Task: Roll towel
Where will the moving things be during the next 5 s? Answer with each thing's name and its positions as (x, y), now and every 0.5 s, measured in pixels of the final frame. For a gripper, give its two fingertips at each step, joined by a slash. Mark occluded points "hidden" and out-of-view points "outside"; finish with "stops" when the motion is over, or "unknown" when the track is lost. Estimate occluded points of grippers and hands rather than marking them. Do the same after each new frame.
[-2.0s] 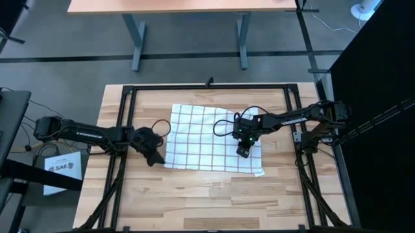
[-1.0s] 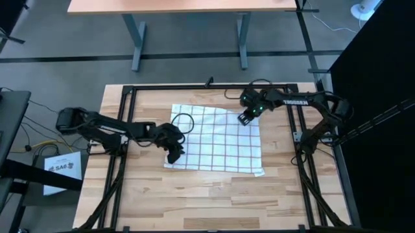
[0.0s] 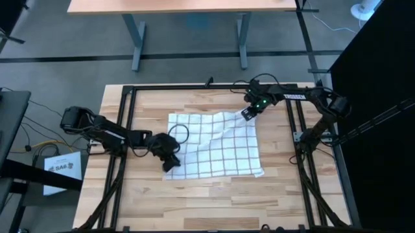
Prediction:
white checkered towel: (213, 144) (212, 138) (212, 138) (212, 138) (212, 138) (212, 139) (212, 139) (213, 144) (214, 150) (217, 148) (220, 141)
left gripper: (180, 165)/(177, 161) (180, 153)/(177, 148) (170, 163)/(172, 148) (165, 166)/(169, 148) (165, 170)/(169, 153) (168, 168)/(171, 156) (171, 167)/(173, 159) (172, 169)/(173, 164) (171, 173)/(171, 169) (175, 165)/(174, 160) (176, 154)/(176, 150)
right gripper: (243, 115)/(246, 111) (242, 138)/(247, 126) (245, 167)/(246, 150) (248, 176)/(247, 159) (248, 172)/(247, 159) (248, 171)/(247, 161) (247, 169)/(247, 163) (248, 174)/(249, 170) (250, 182)/(251, 177) (251, 177)/(253, 173) (251, 164)/(252, 160)

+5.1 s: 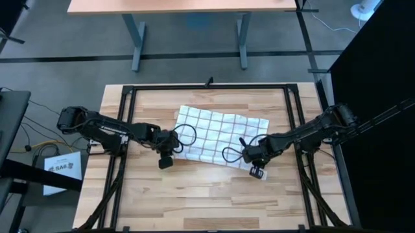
white checkered towel: (221, 139) (223, 136) (226, 133) stops
left gripper: (176, 152)/(176, 148) (177, 143)/(176, 138) (178, 135)/(178, 129) (180, 134)/(181, 121) (178, 144)/(182, 129) (178, 155)/(185, 140) (183, 144)/(184, 138) (185, 139)/(185, 135) (186, 137)/(186, 133) (185, 139)/(185, 135) (184, 142)/(184, 138)
right gripper: (250, 161)/(252, 157) (251, 160)/(253, 156) (252, 159)/(255, 154) (257, 161)/(260, 150) (259, 166)/(261, 151) (255, 165)/(257, 155) (255, 164)/(257, 157) (255, 164)/(257, 157) (255, 164)/(257, 157) (253, 163)/(255, 157) (251, 161)/(253, 157)

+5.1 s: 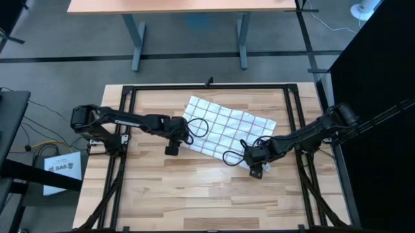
white checkered towel: (226, 133) (227, 134) (227, 134) (227, 134) (227, 134) (227, 134) (227, 134) (228, 141) (231, 145) (234, 139) (236, 136)
left gripper: (184, 142)/(184, 138) (185, 151)/(186, 147) (182, 155)/(186, 142) (181, 159)/(187, 144) (182, 159)/(187, 147) (184, 155)/(185, 149) (185, 153)/(186, 149) (186, 152)/(186, 148) (190, 144)/(190, 141) (196, 133)/(195, 129) (193, 127)/(194, 119)
right gripper: (251, 161)/(252, 157) (254, 161)/(254, 156) (254, 164)/(255, 151) (252, 169)/(253, 154) (250, 170)/(251, 159) (249, 167)/(250, 161) (248, 166)/(250, 162) (248, 172)/(251, 168) (251, 174)/(254, 170) (254, 162)/(256, 157) (259, 158)/(263, 150)

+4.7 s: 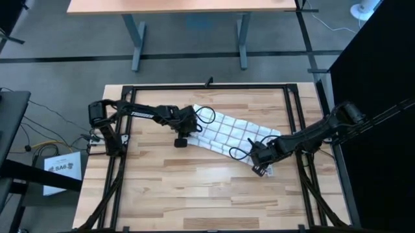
white checkered towel: (234, 137) (238, 135) (238, 135) (238, 135) (232, 138) (234, 149) stops
left gripper: (196, 132)/(196, 127) (191, 124)/(193, 114) (195, 135)/(197, 127) (205, 136)/(205, 131) (202, 141)/(202, 137) (194, 156)/(193, 150) (187, 157)/(191, 142) (187, 159)/(191, 144) (192, 163)/(198, 149) (190, 170)/(196, 155) (195, 165)/(196, 155)
right gripper: (254, 159)/(257, 155) (262, 157)/(267, 147) (259, 159)/(264, 145) (263, 159)/(265, 152) (261, 158)/(263, 153) (270, 172)/(270, 166) (268, 171)/(270, 156) (263, 181)/(263, 166) (261, 181)/(263, 167) (261, 179)/(263, 170) (261, 177)/(262, 172)

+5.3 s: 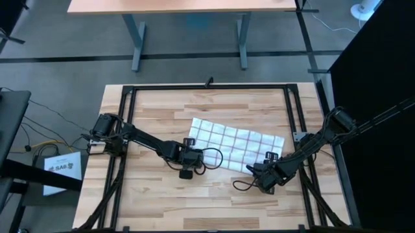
white checkered towel: (235, 149) (235, 160) (236, 150) (241, 137) (239, 132) (243, 133) (247, 134) (247, 134) (247, 135) (246, 135) (243, 135)
left gripper: (196, 162)/(196, 157) (195, 161)/(195, 157) (202, 134)/(200, 129) (204, 120)/(202, 116) (204, 111)/(202, 107) (206, 112)/(206, 106) (198, 111)/(203, 104) (194, 103)/(200, 95) (195, 122)/(202, 111) (198, 138)/(205, 127) (201, 132)/(204, 124)
right gripper: (261, 177)/(262, 172) (259, 186)/(261, 181) (258, 176)/(260, 172) (259, 161)/(261, 157) (263, 147)/(266, 143) (267, 145)/(270, 140) (269, 148)/(272, 140) (269, 144)/(275, 133) (264, 150)/(270, 137) (258, 154)/(265, 142) (257, 150)/(261, 141)

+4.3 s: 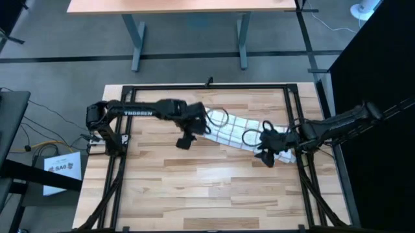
white checkered towel: (247, 135) (244, 135) (241, 135) (233, 137) (217, 141) (215, 141) (215, 141) (216, 141) (216, 141) (216, 141) (219, 144)
left gripper: (197, 140)/(206, 127) (200, 134)/(205, 125) (202, 128)/(204, 122) (198, 132)/(197, 125) (186, 146)/(185, 135) (187, 160)/(185, 147) (190, 161)/(186, 147) (190, 158)/(186, 147) (188, 157)/(185, 148) (185, 157)/(184, 152) (185, 155)/(184, 150)
right gripper: (259, 155)/(266, 142) (257, 151)/(263, 141) (256, 147)/(259, 140) (254, 146)/(256, 140) (251, 151)/(251, 140) (256, 151)/(253, 136) (257, 147)/(254, 134) (255, 145)/(252, 134) (252, 145)/(250, 136) (251, 144)/(250, 139) (252, 145)/(252, 140)

